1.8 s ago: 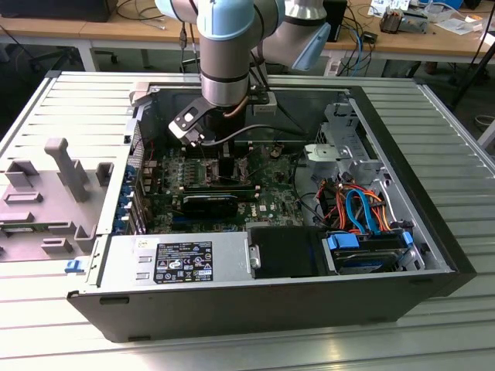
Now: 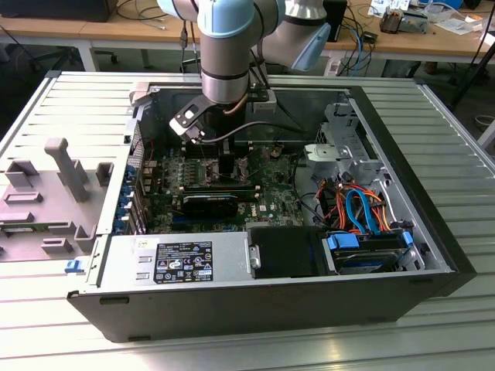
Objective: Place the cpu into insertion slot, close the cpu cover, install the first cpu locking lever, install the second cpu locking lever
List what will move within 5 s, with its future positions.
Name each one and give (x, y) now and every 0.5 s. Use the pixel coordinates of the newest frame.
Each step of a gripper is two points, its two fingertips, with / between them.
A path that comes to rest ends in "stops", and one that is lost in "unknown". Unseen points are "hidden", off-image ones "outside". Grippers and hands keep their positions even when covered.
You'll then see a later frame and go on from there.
gripper: (225, 179)/(223, 160) (225, 178)/(223, 160) (225, 175)/(223, 156) (225, 173)/(224, 154) (225, 171)/(224, 160) (225, 170)/(224, 167) (224, 170)/(224, 170) (224, 171)/(224, 171) (224, 171)/(224, 171) stops

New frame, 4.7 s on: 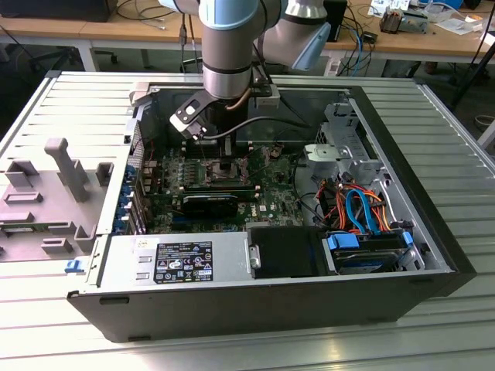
gripper: (225, 169)/(225, 168) (227, 167)/(227, 167) (227, 160)/(227, 160) (228, 155)/(227, 155) (228, 152)/(228, 152) (228, 151)/(228, 151) (228, 150)/(228, 150) (228, 150)/(228, 150) (228, 150)/(228, 150) (229, 151)/(229, 150) (235, 151)/(235, 151)

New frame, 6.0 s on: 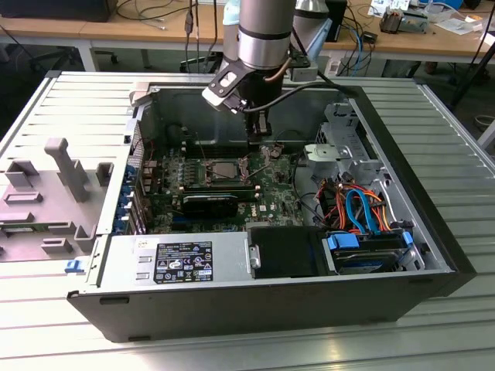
metal CPU socket cover: (256, 162) (256, 162) (256, 162) (256, 162) (256, 161) (255, 161) (250, 159) (244, 157) (240, 159) (236, 162) (232, 165)
gripper: (251, 151)/(251, 151) (264, 151)/(263, 150) (275, 152)/(274, 152) (279, 155)/(279, 155) (278, 155)/(278, 155) (273, 154)/(273, 154) (263, 155)/(263, 155) (253, 155)/(253, 155) (243, 156)/(243, 156) (227, 160)/(227, 159) (220, 164)/(220, 164)

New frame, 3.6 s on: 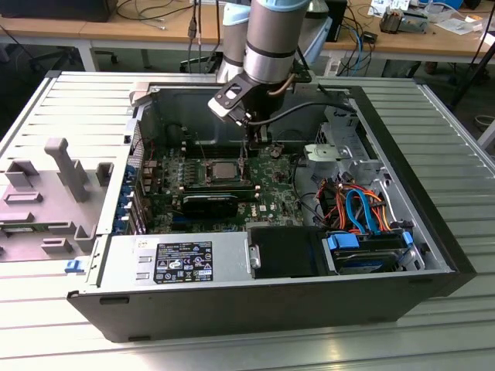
metal CPU socket cover: (243, 157) (239, 160) (235, 163) (231, 165) (227, 168) stops
gripper: (251, 155)/(251, 155) (242, 156)/(242, 156) (224, 161)/(224, 161) (220, 165)/(220, 164) (217, 167)/(217, 167) (217, 168)/(217, 168) (217, 169)/(217, 169) (217, 166)/(217, 166) (217, 163)/(217, 163) stops

